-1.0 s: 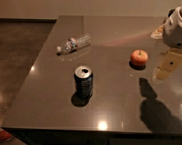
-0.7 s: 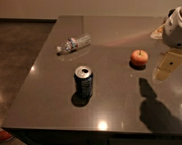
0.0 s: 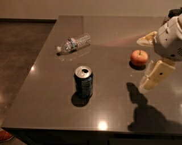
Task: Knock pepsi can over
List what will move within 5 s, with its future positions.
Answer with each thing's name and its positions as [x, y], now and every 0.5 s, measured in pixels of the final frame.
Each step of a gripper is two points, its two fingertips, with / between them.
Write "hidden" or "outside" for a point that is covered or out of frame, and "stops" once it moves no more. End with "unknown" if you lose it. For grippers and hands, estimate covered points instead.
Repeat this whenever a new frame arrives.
blue pepsi can: [84, 82] [84, 82] [84, 82] [84, 82] [84, 82] [84, 82] [84, 82] [88, 80] [97, 77] [103, 76] [104, 76]
robot gripper: [142, 91]/[137, 42] [121, 95]/[119, 47] [102, 99]/[104, 52] [90, 101]/[96, 55] [80, 104]/[89, 58] [77, 101]/[85, 61] [76, 92]/[81, 65] [80, 86]/[82, 67] [88, 81]/[91, 63] [94, 82]/[95, 63] [96, 82]/[97, 64]

